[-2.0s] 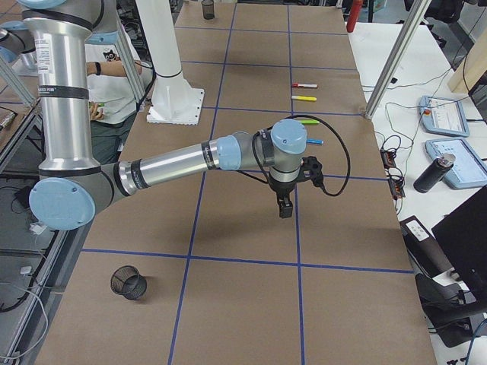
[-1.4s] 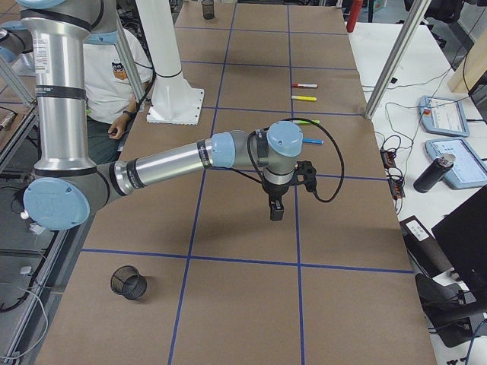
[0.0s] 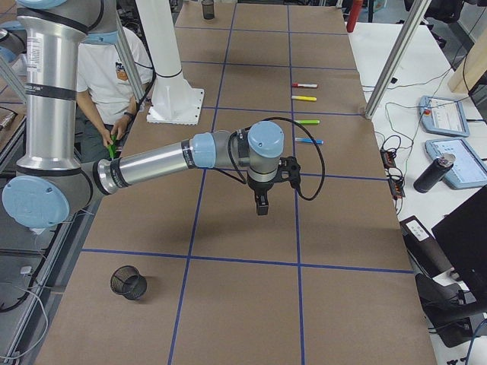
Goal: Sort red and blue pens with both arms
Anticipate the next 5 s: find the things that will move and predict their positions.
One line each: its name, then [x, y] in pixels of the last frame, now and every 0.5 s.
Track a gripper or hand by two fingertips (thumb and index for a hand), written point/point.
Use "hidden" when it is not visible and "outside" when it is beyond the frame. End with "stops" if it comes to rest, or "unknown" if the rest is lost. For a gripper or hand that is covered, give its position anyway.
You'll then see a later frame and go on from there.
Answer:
hand on the left: [112, 140]/[110, 146] [112, 140]/[110, 146] [113, 140]/[110, 146] [113, 141]/[111, 146] [113, 141]/[111, 146] [116, 136]/[114, 141] [121, 128]/[119, 133] [125, 120]/[125, 125] [127, 121]/[126, 127] [127, 127]/[125, 133] [127, 133]/[125, 140]
robot's left gripper: outside outside outside outside [281, 6]/[278, 11] [293, 26]/[291, 31] [300, 49]/[298, 56] [306, 68]/[305, 76] [310, 79]/[311, 87] [310, 81]/[311, 89] [310, 84]/[311, 90]

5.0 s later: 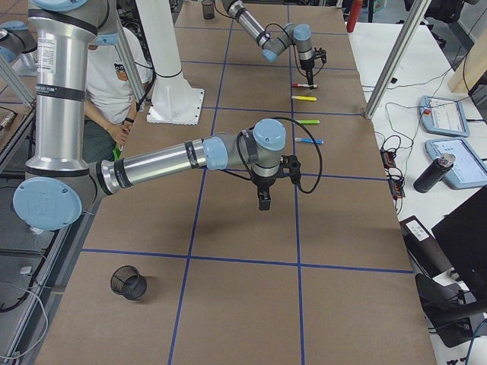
red and white pen: [304, 86] [304, 86] [304, 86] [300, 74] [294, 60] [289, 46] [274, 25] [260, 7] hidden hidden hidden
hand on the left: [127, 134]/[125, 141] [127, 134]/[124, 141] [126, 135]/[124, 141] [123, 137]/[120, 144] [118, 139]/[115, 147] [113, 142]/[110, 149] stops
robot's left gripper: [310, 84]/[311, 91] [310, 86]/[311, 90] [311, 87]/[311, 89] [312, 86]/[312, 88] [310, 76]/[310, 78] [297, 50]/[297, 51] [278, 26]/[278, 27] [259, 1]/[260, 2] outside outside outside

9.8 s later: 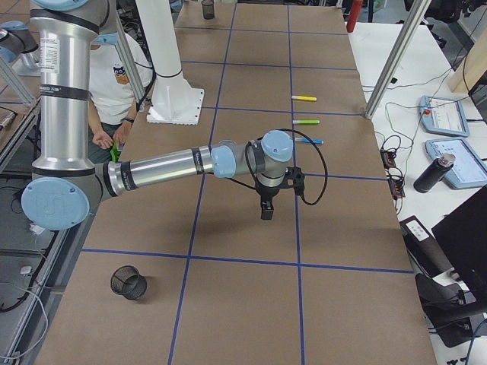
robot's left gripper: outside outside outside outside outside outside outside outside outside [275, 14]/[275, 16] [278, 25]/[278, 28]
robot's right gripper: [261, 195]/[264, 218] [261, 195]/[264, 218] [261, 196]/[264, 218] [261, 196]/[263, 219] [261, 195]/[264, 218] [262, 194]/[264, 217] [262, 192]/[265, 215] [264, 190]/[267, 213] [264, 190]/[267, 213] [267, 185]/[270, 207] [283, 162]/[285, 182]

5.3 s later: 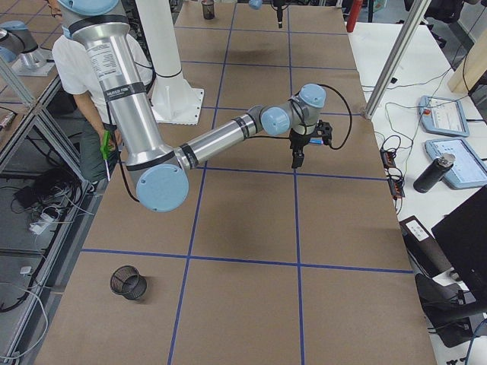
blue pen: [309, 141] [309, 141] [309, 141] [309, 141] [309, 141] [309, 141] [309, 141] [311, 139] [311, 147] [302, 171] [268, 200]
robot's left gripper: [280, 28]/[279, 30] [285, 24]/[283, 28] [288, 13]/[285, 19] [288, 10]/[285, 17] stops
robot's right gripper: [293, 149]/[294, 167] [295, 143]/[296, 159] [301, 140]/[301, 156] [310, 138]/[310, 153] [312, 136]/[311, 149] [313, 138]/[312, 149] [313, 139]/[313, 147] [316, 140]/[316, 143] [317, 145]/[317, 148] [310, 166]/[309, 169] [294, 201]/[294, 205]

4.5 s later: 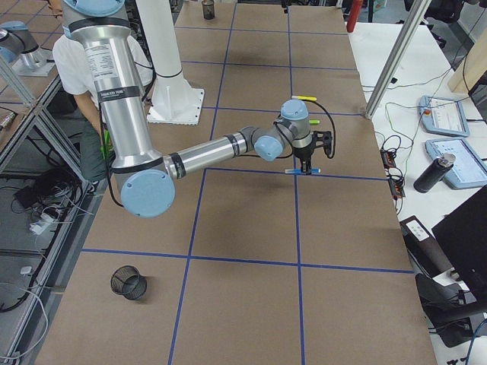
blue pen: [302, 171] [269, 200] [235, 229] [202, 252] [171, 260] [149, 265] [143, 268] [139, 270] [136, 274] [122, 281] [123, 279]
robot's right gripper: [310, 166]/[310, 169] [295, 200]/[295, 204] [257, 228]/[256, 233] [199, 257]/[198, 263] [163, 263]/[162, 268] [152, 259]/[151, 265] [149, 264]/[148, 269] [145, 266]/[144, 272] [144, 267]/[142, 274] [146, 254]/[141, 280] [171, 249]/[166, 280]

